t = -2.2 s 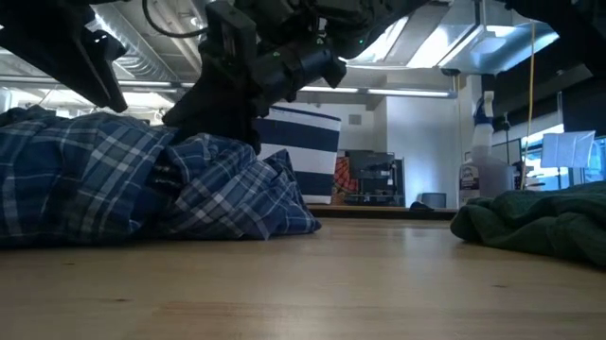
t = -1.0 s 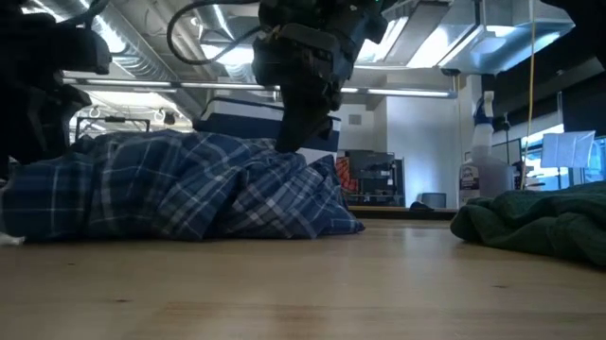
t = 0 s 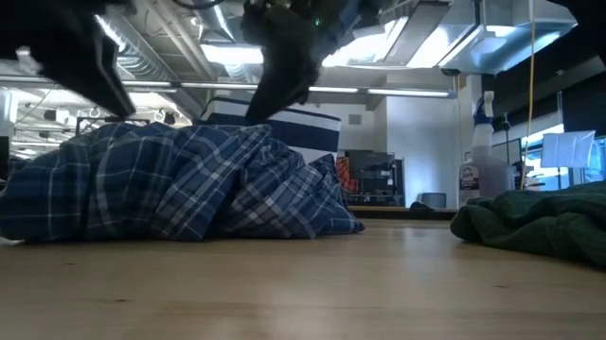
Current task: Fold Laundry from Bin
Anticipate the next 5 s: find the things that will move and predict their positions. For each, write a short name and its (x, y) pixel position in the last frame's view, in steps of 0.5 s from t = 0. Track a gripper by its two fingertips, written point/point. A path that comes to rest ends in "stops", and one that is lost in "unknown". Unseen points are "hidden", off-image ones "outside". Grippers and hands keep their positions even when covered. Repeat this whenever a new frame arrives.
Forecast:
blue plaid garment: (178, 186) (189, 187) (190, 189) (189, 189) (189, 189) (189, 189) (189, 189) (189, 189) (189, 190) (207, 191) (234, 191)
robot's left gripper: (132, 114)/(125, 117) (119, 188)/(118, 190) (154, 146)/(153, 147) (190, 52)/(190, 49) (184, 37)/(183, 33) (184, 37)/(184, 34) (183, 58)/(183, 56) (158, 113)/(158, 113) (147, 168)/(147, 168) (136, 197)/(137, 197) (186, 153)/(186, 152)
robot's right gripper: (248, 112)/(249, 115) (265, 183)/(266, 184) (257, 139)/(259, 140) (273, 70)/(274, 72) (279, 46)/(280, 49) (315, 41)/(315, 43) (324, 64)/(325, 66) (328, 134)/(328, 136) (325, 180)/(326, 181) (327, 181)/(329, 182) (324, 153)/(326, 154)

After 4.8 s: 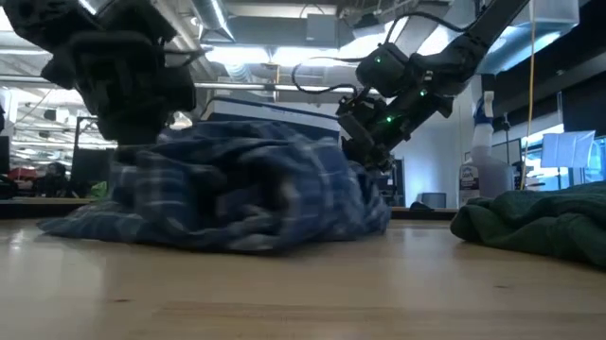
blue plaid garment: (234, 192) (234, 189) (255, 191) (276, 192) (294, 194) (294, 194) (294, 194) (271, 194) (256, 194) (268, 172) (373, 141)
robot's left gripper: (177, 171)/(177, 170) (180, 149)/(180, 149) (163, 199)/(163, 199) (177, 170)/(177, 170) (205, 129)/(204, 127) (202, 194)/(196, 194) (222, 173)/(201, 193) (242, 158)/(219, 187) (254, 193)/(234, 221) (262, 183)/(261, 184) (321, 100)/(321, 101)
robot's right gripper: (323, 174)/(325, 175) (344, 154)/(345, 155) (344, 204)/(346, 204) (337, 167)/(338, 167) (370, 139)/(369, 141) (401, 188)/(393, 181) (404, 203)/(389, 181) (368, 195)/(343, 162) (330, 216)/(315, 184) (317, 163)/(317, 161) (373, 71)/(373, 71)

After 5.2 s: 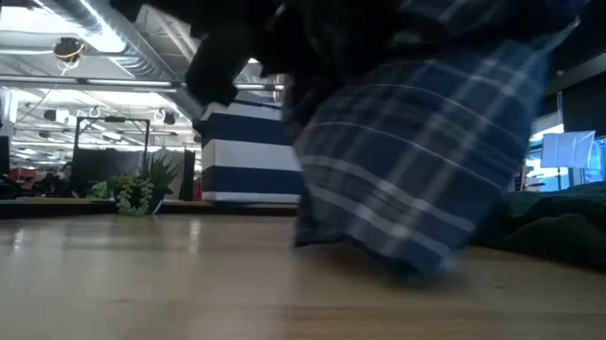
blue plaid garment: (424, 127) (466, 133) (509, 138) (547, 147) (582, 159) (587, 165) (587, 172) (592, 161) stops
dark green garment: (549, 224) hidden hidden hidden (573, 229) stops
robot's left gripper: (344, 62)/(344, 63) outside outside/(383, 1) (341, 14)/(336, 22) (339, 17)/(335, 24) (338, 20)/(334, 26) (336, 25)/(332, 30) (333, 30)/(330, 32) (333, 33)/(330, 35) outside (310, 8)/(309, 7)
robot's right gripper: (413, 48)/(413, 48) (490, 3)/(489, 3) (552, 34)/(551, 35) outside outside outside outside outside outside outside (366, 2)/(366, 2)

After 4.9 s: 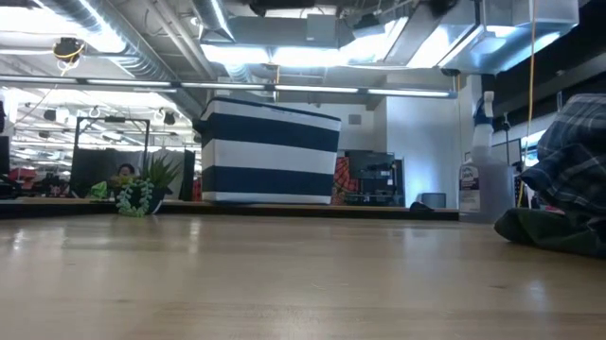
navy and white striped bin: (270, 153) (270, 153) (270, 153) (270, 153) (270, 153) (270, 153) (271, 154) (271, 154) (272, 154) (286, 149) (301, 144)
robot's left gripper: outside (292, 43)/(292, 43) (281, 63)/(281, 63) (265, 79)/(265, 79) (252, 86)/(252, 86) (250, 79)/(250, 79) (255, 101)/(256, 101) (249, 110)/(255, 113) (254, 121)/(255, 122) (259, 130)/(259, 130) (265, 135)/(265, 135)
robot's right gripper: outside (338, 39)/(338, 39) (352, 60)/(352, 60) (353, 55)/(353, 55) (350, 74)/(350, 74) (345, 78)/(345, 78) (342, 77)/(342, 77) (341, 79)/(341, 79) (340, 71)/(340, 71) (336, 47)/(339, 52) (332, 69)/(338, 72)

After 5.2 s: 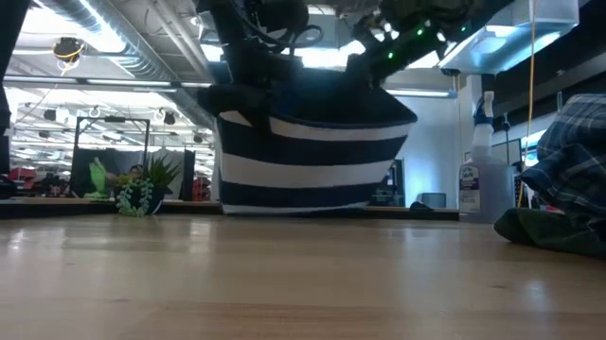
navy and white striped bin: (307, 142) (313, 140) (319, 138) (320, 139) (322, 144) (321, 149) (297, 151) (274, 152) (269, 152) stops
black garment: hidden hidden (329, 146) (336, 117) (358, 77) (369, 42) (378, 68) (403, 109) (400, 125) (372, 137) (345, 149)
robot's left gripper: (267, 138)/(267, 138) (259, 156)/(259, 156) (259, 156)/(259, 156) (260, 157)/(260, 157) (257, 155)/(257, 155) (270, 125)/(270, 125) (253, 116)/(253, 116) (257, 113)/(259, 116) (260, 69)/(265, 74) (299, 32)/(297, 31) (289, 15)/(288, 15)
robot's right gripper: (327, 87)/(333, 87) (321, 105)/(334, 103) (322, 130)/(330, 127) (328, 81)/(329, 81) outside outside outside outside outside outside (340, 45)/(340, 45)

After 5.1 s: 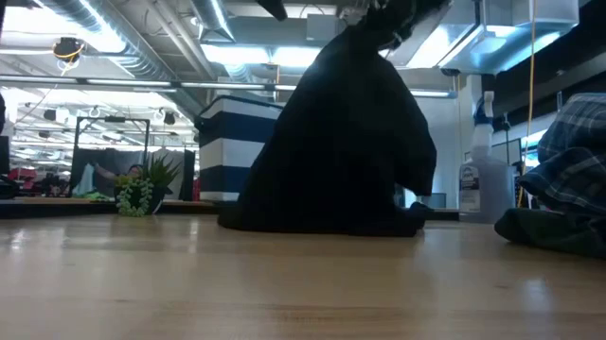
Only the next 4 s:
black garment: (339, 151) (337, 155) (326, 154) (327, 174) (340, 184) (348, 187) stops
robot's left gripper: (281, 18)/(280, 18) (279, 34)/(279, 33) (287, 61)/(288, 60) (296, 46)/(296, 46) (294, 63)/(294, 63) (262, 105)/(261, 105) (264, 143)/(262, 144) (260, 190)/(259, 196) (261, 204)/(258, 211)
robot's right gripper: (338, 50)/(338, 50) (328, 63)/(328, 63) (307, 48)/(313, 52) (331, 92)/(341, 90) (364, 126)/(373, 120) (371, 119)/(381, 113) (334, 84)/(340, 86) stops

